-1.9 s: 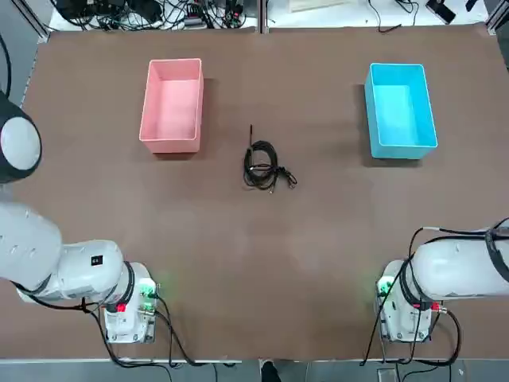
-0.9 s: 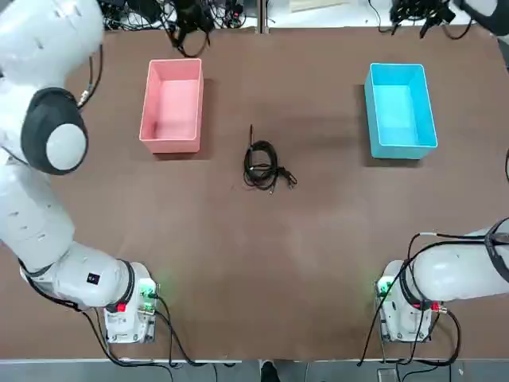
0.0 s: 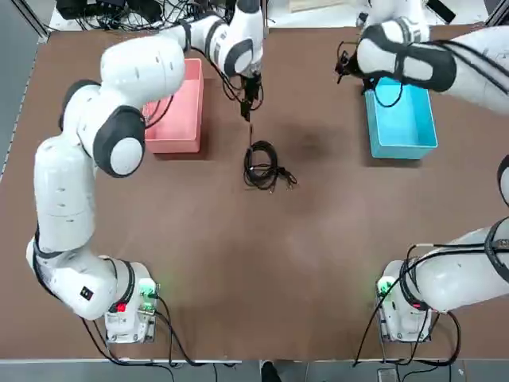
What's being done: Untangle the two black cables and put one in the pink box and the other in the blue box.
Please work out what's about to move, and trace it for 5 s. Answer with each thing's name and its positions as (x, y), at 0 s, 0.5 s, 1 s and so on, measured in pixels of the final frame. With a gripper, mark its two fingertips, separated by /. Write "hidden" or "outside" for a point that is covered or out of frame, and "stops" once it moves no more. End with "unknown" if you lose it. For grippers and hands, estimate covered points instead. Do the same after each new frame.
thick coiled black cable: (260, 163) (260, 163) (260, 163) (261, 163) (267, 164) (262, 144) (270, 131) (276, 125) stops
thin black cable: (270, 174) (270, 174) (270, 174) (272, 174) (278, 168) (274, 148) (281, 134) (286, 127) stops
left gripper: (245, 120)/(250, 121) (260, 139)/(265, 140) (263, 146)/(269, 146) (265, 150)/(269, 150) (265, 149)/(270, 149) (259, 124)/(264, 124) (264, 110)/(269, 110) (268, 103)/(273, 103) stops
right gripper: (337, 84)/(362, 95) (324, 100)/(348, 112) (321, 108)/(343, 119) (319, 111)/(341, 122) (319, 111)/(341, 123) (314, 111)/(336, 124) (309, 101)/(327, 120) (303, 95)/(318, 118) (297, 102)/(311, 124) (298, 109)/(306, 125) (298, 110)/(303, 117)

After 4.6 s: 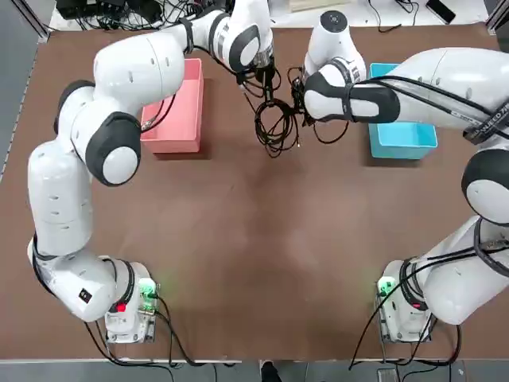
thick coiled black cable: (274, 123) (274, 123) (269, 121) (244, 115) (191, 97) (170, 111) (177, 119) stops
thin black cable: (285, 127) (285, 125) (301, 109) (357, 87) (408, 77) (412, 84) (403, 96) (400, 103) (393, 109) stops
left gripper: (266, 101)/(271, 101) (266, 101)/(270, 101) (261, 101)/(266, 101) (238, 95)/(243, 95) (188, 76)/(192, 76) (166, 89)/(171, 88) (166, 90)/(173, 85) (148, 61)/(154, 56) (100, 31)/(109, 29) (87, 26)/(97, 25) (85, 27)/(94, 26)
right gripper: (298, 110)/(305, 125) (298, 111)/(303, 115) (318, 94)/(323, 98) (365, 63)/(370, 66) (411, 51)/(415, 53) (412, 61)/(417, 62) (403, 77)/(408, 79) (398, 82)/(407, 84) (390, 76)/(410, 81) (400, 54)/(425, 58) (414, 29)/(443, 31)

